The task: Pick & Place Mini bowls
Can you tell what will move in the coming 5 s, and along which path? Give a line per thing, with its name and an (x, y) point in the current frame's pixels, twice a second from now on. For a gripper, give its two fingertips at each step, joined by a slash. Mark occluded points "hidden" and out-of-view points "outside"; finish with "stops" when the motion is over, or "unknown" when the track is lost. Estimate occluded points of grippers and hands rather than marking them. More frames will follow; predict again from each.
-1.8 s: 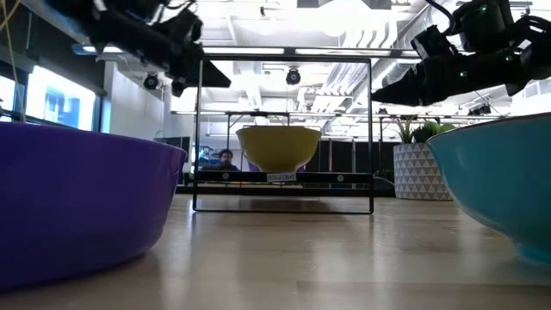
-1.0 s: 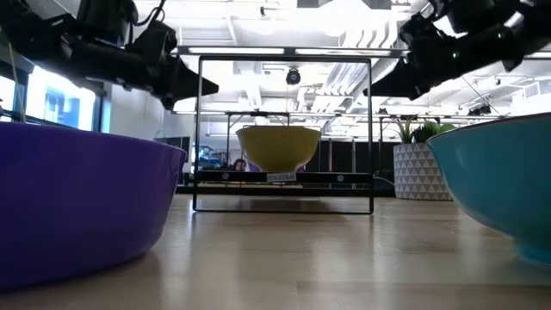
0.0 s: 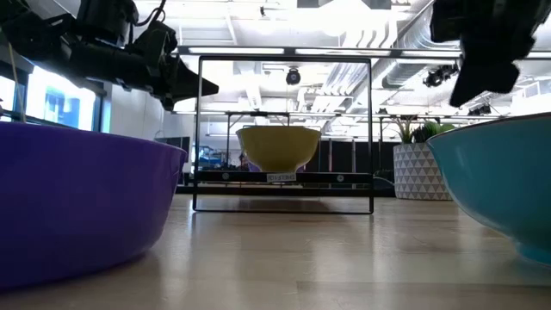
small purple bowl: hidden hidden hidden hidden hidden hidden hidden (405, 103) (361, 105) (328, 91) (294, 105)
robot's left gripper: (218, 88)/(218, 88) (220, 80)/(220, 80) (220, 77)/(220, 77) (220, 77)/(220, 77) (220, 77)/(220, 77) (220, 78)/(220, 78) (219, 81)/(219, 81) (219, 82)/(219, 82) (217, 91)/(217, 91) (213, 93)/(213, 93) (193, 90)/(193, 90)
robot's right gripper: (457, 104)/(457, 104) outside outside outside outside outside (483, 69)/(484, 70) (390, 90)/(390, 91) (356, 97)/(357, 97) (326, 84)/(326, 84) (298, 100)/(298, 100)

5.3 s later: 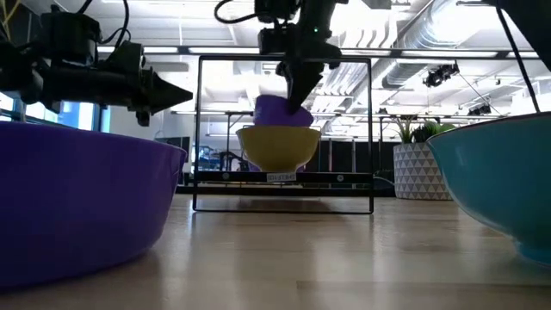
small purple bowl: (283, 118) (278, 135) (275, 140) hidden hidden hidden hidden hidden hidden hidden hidden
robot's left gripper: (193, 95)/(193, 95) (193, 95)/(193, 95) (193, 96)/(193, 96) (193, 96)/(193, 96) (193, 96)/(193, 96) (192, 100)/(192, 100) (192, 104)/(192, 104) (200, 93)/(200, 93) (211, 106)/(211, 106) (181, 109)/(181, 108) (143, 127)/(144, 121)
robot's right gripper: (292, 114)/(291, 114) (293, 132)/(293, 132) (291, 133)/(290, 133) (289, 134)/(288, 134) (289, 141)/(286, 140) (304, 129)/(302, 129) (312, 89)/(312, 89) (351, 78)/(351, 78) (374, 87)/(374, 87) (379, 94)/(379, 94) (379, 94)/(379, 94)

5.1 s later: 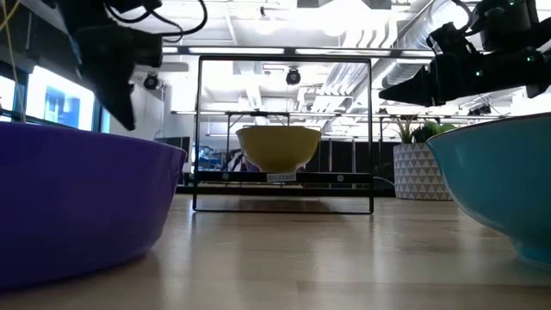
yellow bowl: hidden hidden hidden (132, 146) (195, 66) (252, 69) (278, 63) (281, 80) (283, 97) (282, 106) (279, 109)
robot's left gripper: (132, 130)/(132, 124) (115, 159)/(115, 164) (110, 173)/(109, 179) (125, 142)/(125, 142) (188, 60)/(188, 60) (236, 68)/(235, 68) (255, 61)/(254, 61) (259, 88)/(259, 88) (259, 104)/(258, 104) (258, 107)/(257, 107) (254, 109)/(253, 109)

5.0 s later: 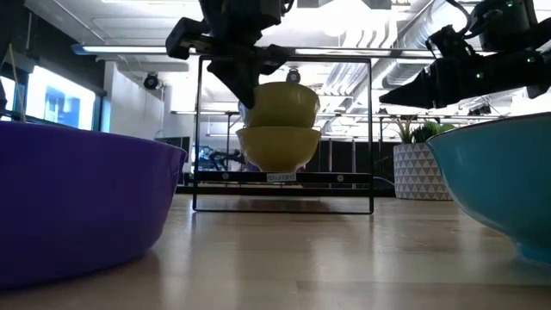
yellow bowl: (279, 109) (279, 108) (278, 110) (278, 112) (276, 118) (273, 122) (271, 139) stops
robot's left gripper: (254, 109)/(253, 109) (253, 108)/(252, 108) (253, 109)/(251, 108) (253, 111)/(250, 111) (250, 116)/(247, 116) (247, 117)/(244, 116) (257, 117)/(242, 115) (271, 80)/(266, 78) (284, 55)/(284, 55) (289, 64)/(289, 64) (254, 78)/(254, 78)

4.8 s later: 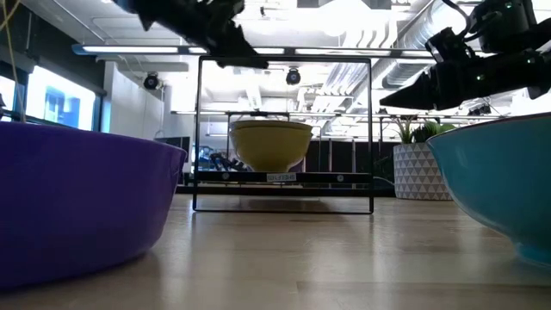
teal bowl: (515, 183) (515, 183) (515, 183) (515, 183) (515, 183) (515, 183) (515, 183) (515, 183) (514, 136) (505, 80) (467, 63)
robot's left gripper: (269, 67)/(269, 67) (242, 82)/(242, 82) (236, 98)/(236, 98) (219, 97)/(219, 97) (219, 98)/(219, 98) (218, 102)/(218, 102) stops
robot's right gripper: (380, 102)/(380, 102) (380, 103)/(380, 103) (382, 111)/(382, 111) (386, 113)/(386, 113) (430, 104)/(428, 107) (484, 97)/(468, 120) (506, 97)/(479, 135) (519, 142)/(496, 174) (516, 187)/(512, 191) (510, 100)/(510, 101) (446, 78)/(446, 80)

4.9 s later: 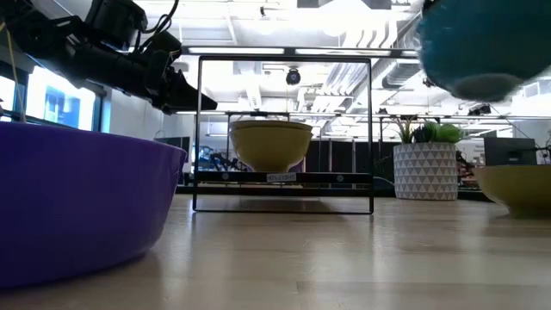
teal bowl: (487, 43) (411, 119) (402, 145) (397, 167) (393, 186) stops
robot's left gripper: (217, 105)/(217, 105) (217, 105)/(217, 105) (217, 105)/(217, 105) (218, 103)/(218, 103) (220, 92)/(220, 92) (213, 83)/(213, 83) (212, 84)/(212, 84) (205, 89)/(205, 89) stops
robot's right gripper: (470, 79)/(470, 82) (410, 115)/(411, 116) (401, 171)/(402, 172) (404, 179)/(407, 181) (390, 145)/(399, 149) (378, 110)/(382, 112) (365, 112)/(366, 113) (390, 122)/(391, 124) (406, 139)/(405, 138) (417, 180)/(412, 173) (405, 188)/(404, 186)

